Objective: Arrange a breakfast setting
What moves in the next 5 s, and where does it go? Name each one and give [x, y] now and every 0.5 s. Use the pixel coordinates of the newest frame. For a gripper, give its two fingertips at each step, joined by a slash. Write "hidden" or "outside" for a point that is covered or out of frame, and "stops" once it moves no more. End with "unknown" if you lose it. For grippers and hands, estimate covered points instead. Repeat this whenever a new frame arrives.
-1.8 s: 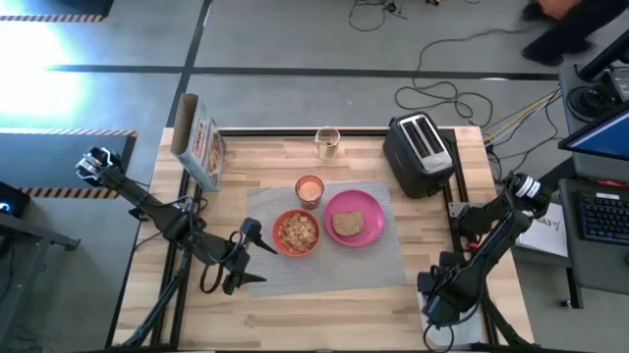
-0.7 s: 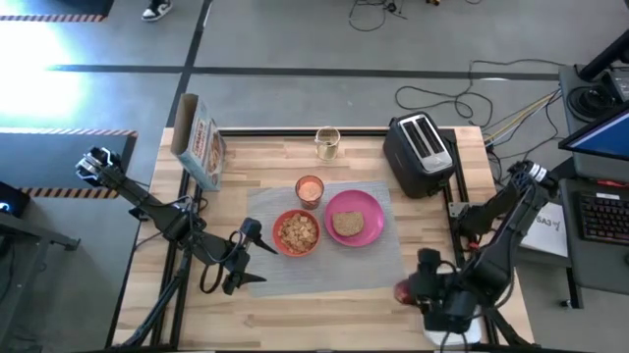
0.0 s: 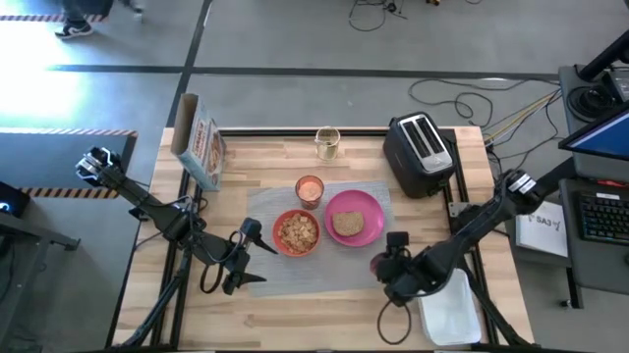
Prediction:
red apple: [381, 265] [377, 256] hidden hidden hidden hidden hidden hidden hidden hidden [376, 248]
robot's right gripper: [384, 272]/[383, 256] [379, 263]/[379, 246] [381, 265]/[382, 248] [384, 261]/[388, 244] [384, 259]/[387, 242] [381, 261]/[384, 243] [380, 264]/[384, 241] [375, 265]/[378, 241] [357, 262]/[363, 238] [338, 189]/[354, 170] [316, 158]/[332, 141]

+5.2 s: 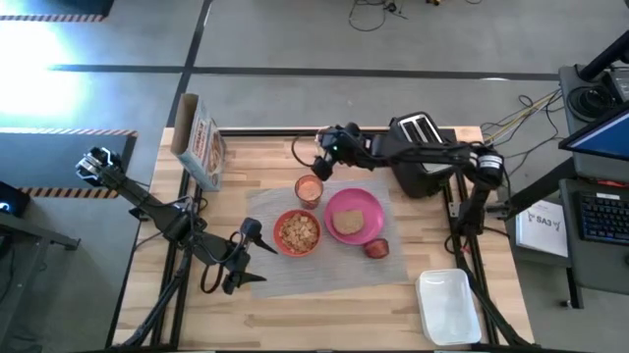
metal spoon: hidden hidden hidden hidden hidden [323, 150] [326, 157] [327, 170] [322, 184] [317, 203] [315, 210]
robot's left gripper: [277, 254]/[267, 278] [277, 254]/[267, 278] [277, 254]/[267, 278] [277, 253]/[267, 277] [284, 225]/[284, 251] [298, 225]/[303, 250] [301, 193]/[318, 207] [287, 183]/[306, 197] [291, 188]/[304, 209] [306, 196]/[313, 216] [318, 198]/[325, 213]
robot's right gripper: [316, 156]/[331, 140] [315, 150]/[326, 135] [320, 143]/[322, 139] [320, 141]/[321, 141] [324, 136]/[324, 136] [327, 140]/[327, 140] [327, 152]/[327, 151] [333, 157]/[333, 157] [323, 174]/[323, 173] [323, 200]/[323, 200] [322, 209]/[322, 208]

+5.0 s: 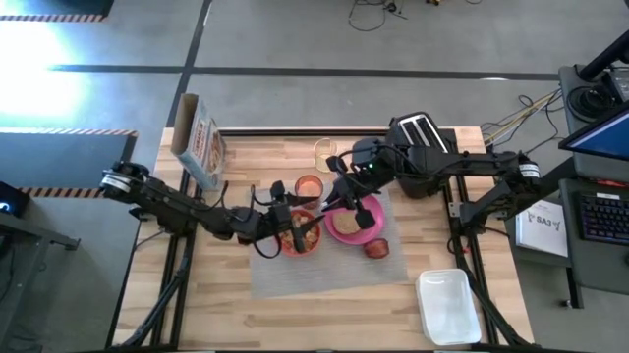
metal spoon: [316, 210] [315, 211] [313, 211] [305, 221] [291, 242] hidden hidden hidden hidden [270, 253] [271, 253]
robot's left gripper: [318, 198]/[325, 214] [322, 206]/[323, 210] [324, 212]/[324, 213] [321, 218]/[321, 219] [286, 245]/[286, 246] [261, 243]/[260, 244] [258, 243]/[257, 243] [266, 245]/[265, 246] [270, 250]/[269, 251] [278, 253]/[277, 254] [278, 253]/[277, 254]
robot's right gripper: [322, 209]/[322, 208] [322, 209]/[322, 208] [323, 209]/[323, 207] [334, 201]/[331, 188] [352, 190]/[351, 177] [349, 193]/[348, 181] stops

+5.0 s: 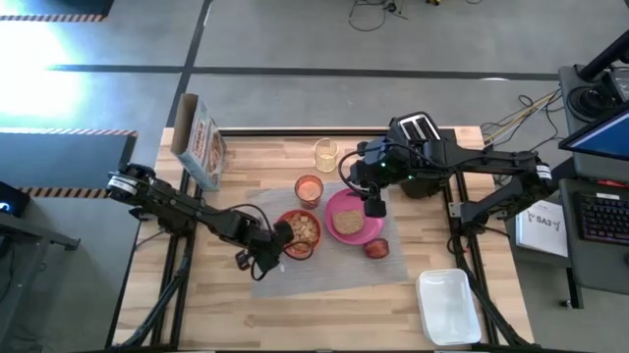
robot's left gripper: [278, 253]/[277, 254] [281, 254]/[281, 255] [282, 255]/[281, 256] [283, 254]/[281, 256] [278, 256]/[275, 259] [270, 256]/[267, 261] [265, 252]/[264, 256] [266, 262]/[265, 265] [267, 264]/[265, 267] [275, 257]/[274, 260] [275, 254]/[274, 257]

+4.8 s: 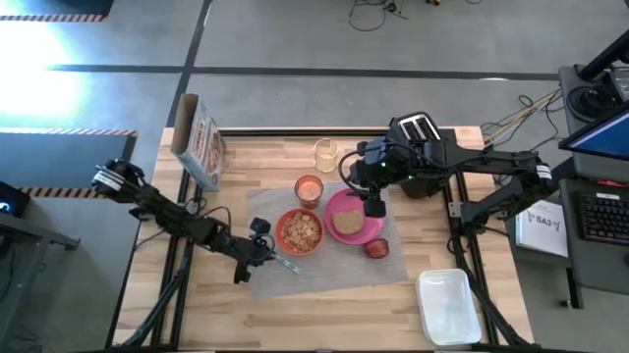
metal spoon: [276, 256] [276, 256] [276, 256] [276, 256] [275, 257] [270, 260] [266, 263] [265, 258] [266, 247] [267, 235] [267, 234]
robot's left gripper: [276, 254]/[275, 257] [276, 250]/[273, 258] [275, 250]/[273, 256] [274, 254]/[273, 257] [274, 250]/[272, 257] [274, 251]/[273, 254] [265, 257]/[265, 257] [260, 250]/[259, 250] [265, 234]/[265, 234] [270, 229]/[267, 229] [272, 227]/[268, 229]

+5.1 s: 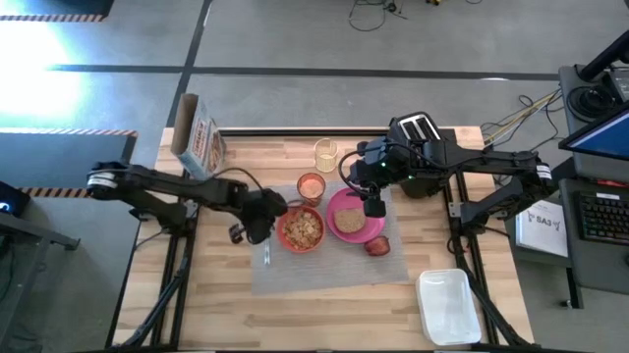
robot's left gripper: [274, 229]/[269, 232] [276, 224]/[273, 229] [280, 222]/[278, 228] [275, 225]/[273, 230] [260, 230]/[258, 235] [252, 225]/[251, 230] [243, 218]/[243, 224] [243, 218]/[243, 224] [243, 218]/[243, 224] [243, 218]/[243, 224] [246, 209]/[247, 215]
robot's right gripper: [347, 194]/[346, 183] [347, 194]/[346, 182] [347, 194]/[346, 182] [347, 194]/[346, 183] [347, 194]/[346, 183] [347, 194]/[346, 183] [347, 194]/[346, 182] [376, 192]/[375, 180] [398, 206]/[397, 194] [401, 212]/[400, 202] [401, 214]/[399, 204]

